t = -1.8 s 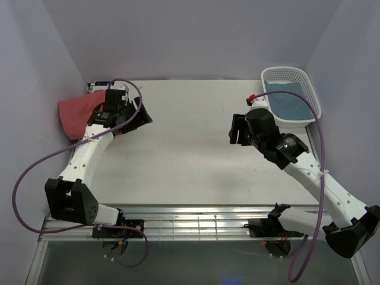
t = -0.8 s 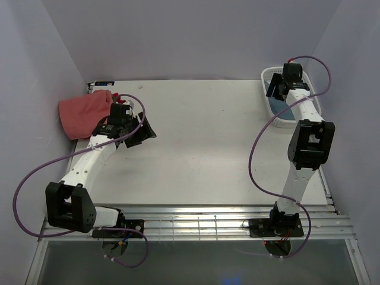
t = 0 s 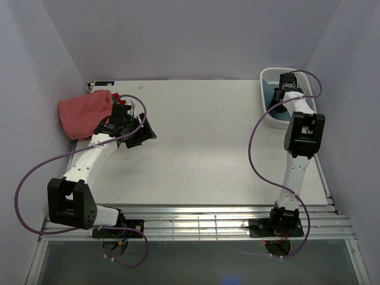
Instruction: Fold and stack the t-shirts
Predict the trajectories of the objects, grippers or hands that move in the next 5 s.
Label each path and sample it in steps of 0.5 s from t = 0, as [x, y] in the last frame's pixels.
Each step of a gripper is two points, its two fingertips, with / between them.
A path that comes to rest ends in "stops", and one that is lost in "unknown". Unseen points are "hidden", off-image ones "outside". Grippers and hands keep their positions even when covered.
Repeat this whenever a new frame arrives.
blue t-shirt: [285, 102] [283, 104] [251, 95] [202, 132] [186, 153] [185, 156] [185, 156] [185, 156] [187, 156] stops
robot's left gripper: [142, 143]/[156, 137] [142, 143]/[156, 137] [143, 143]/[156, 137] [141, 149]/[155, 143] [135, 147]/[148, 140] [116, 146]/[131, 137] [113, 150]/[127, 140] [113, 153]/[128, 142] [107, 152]/[123, 141] [104, 144]/[119, 133] [136, 146]/[147, 139]
robot's right gripper: [273, 111]/[277, 112] [276, 100]/[276, 100] [259, 60]/[259, 60] [236, 79]/[240, 80] [204, 155]/[214, 152] [152, 162]/[161, 156] [145, 157]/[154, 151] [141, 160]/[150, 154] [149, 161]/[149, 161] [161, 114]/[161, 114] [241, 165]/[241, 165]

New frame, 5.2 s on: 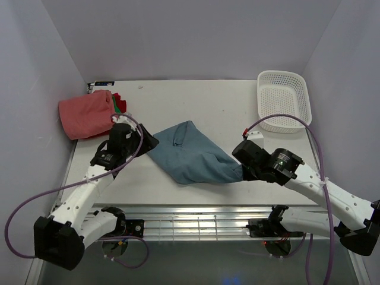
blue t-shirt: [192, 157] [192, 158] [192, 159] [187, 154] [177, 161] [192, 163] [202, 167] stops
robot's left gripper: [148, 147]/[159, 141] [163, 149]/[174, 146] [165, 153]/[170, 152] [165, 135]/[165, 135] [149, 173]/[149, 173] [179, 184]/[179, 184] [205, 180]/[219, 185] [147, 170]/[164, 166] [146, 165]/[162, 161] [147, 160]/[162, 157] [148, 154]/[162, 152]
robot's right gripper: [247, 172]/[247, 172] [243, 178]/[243, 178] [243, 180]/[243, 180] [238, 178]/[238, 178] [230, 134]/[230, 134] [253, 147]/[253, 147] [246, 137]/[264, 137] [225, 183]/[238, 181] [214, 182]/[226, 180] [212, 185]/[222, 183] [212, 185]/[221, 183]

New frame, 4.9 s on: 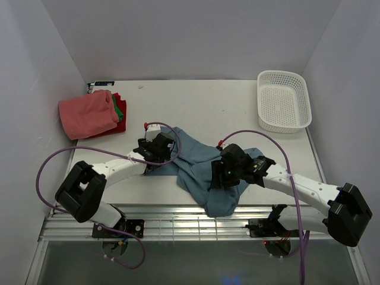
blue t-shirt: [202, 167] [202, 167] [202, 167] [203, 165] [203, 160] [202, 115] [204, 120] [210, 142] [214, 125] [211, 45] [198, 90]
robot's left gripper: [148, 153]/[162, 151] [149, 154]/[160, 152] [152, 155]/[155, 154] [151, 156]/[152, 156] [140, 130]/[140, 130] [92, 63]/[92, 63] [71, 43]/[71, 43] [83, 51]/[83, 51] [160, 75]/[160, 75] [124, 6]/[124, 6] [143, 97]/[143, 97]
robot's right gripper: [211, 186]/[221, 184] [215, 184]/[225, 182] [215, 183]/[226, 181] [218, 183]/[221, 183] [226, 142]/[226, 142] [274, 56]/[274, 56] [345, 44]/[345, 44] [371, 35]/[371, 35] [252, 66]/[252, 66] outside [256, 91]/[256, 91]

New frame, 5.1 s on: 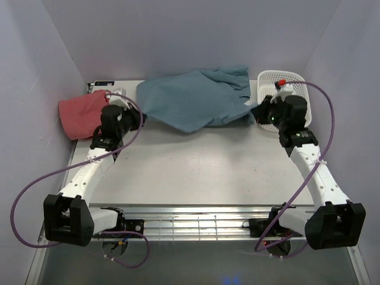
blue t-shirt: [197, 99] [198, 126] [201, 134] [197, 139] stops
robot's left gripper: [146, 114]/[146, 114] [139, 141]/[139, 141] [128, 147]/[130, 146] [131, 143]/[131, 142] [139, 148]/[139, 148] [139, 146]/[139, 146] [138, 146]/[138, 146] [139, 148]/[139, 148] [139, 151]/[139, 151] [131, 162]/[131, 162] [129, 176]/[129, 176]
robot's right gripper: [253, 109]/[253, 109] [257, 149]/[257, 149] [253, 176]/[264, 178] [242, 178]/[250, 181] [239, 167]/[245, 168] [235, 168]/[241, 169] [234, 167]/[234, 167] [227, 175]/[227, 175] [217, 199]/[217, 199] [227, 191]/[238, 189] [237, 193]/[247, 193]

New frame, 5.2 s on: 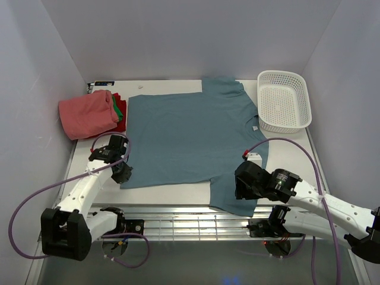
robot's left gripper: [126, 180]/[127, 180] [117, 197]/[122, 189] [117, 193]/[121, 185] [119, 186]/[123, 178] [119, 195]/[123, 187] [121, 187]/[123, 183] [124, 180]/[124, 180] [126, 177]/[126, 177] [127, 174]/[127, 174] stops
robot's right gripper: [236, 193]/[247, 193] [231, 192]/[243, 190] [229, 193]/[241, 191] [229, 195]/[241, 192] [229, 196]/[241, 194] [236, 200]/[249, 200] [238, 206]/[251, 206] [244, 214]/[255, 214] [242, 213]/[250, 213] [244, 213]/[252, 213] [248, 215]/[253, 214]

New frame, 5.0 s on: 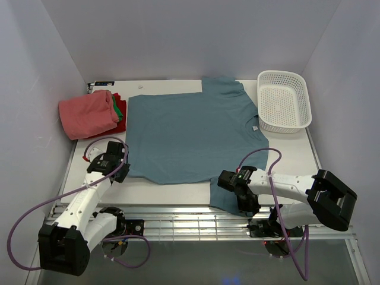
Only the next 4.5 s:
robot's right gripper: [248, 215]/[253, 214] [249, 217]/[256, 215] [250, 216]/[253, 215] [243, 206]/[243, 206] [240, 200]/[253, 199] [245, 199]/[260, 200] [246, 199]/[253, 199] [246, 199]/[248, 199] [245, 199]/[245, 199] [233, 174]/[233, 174]

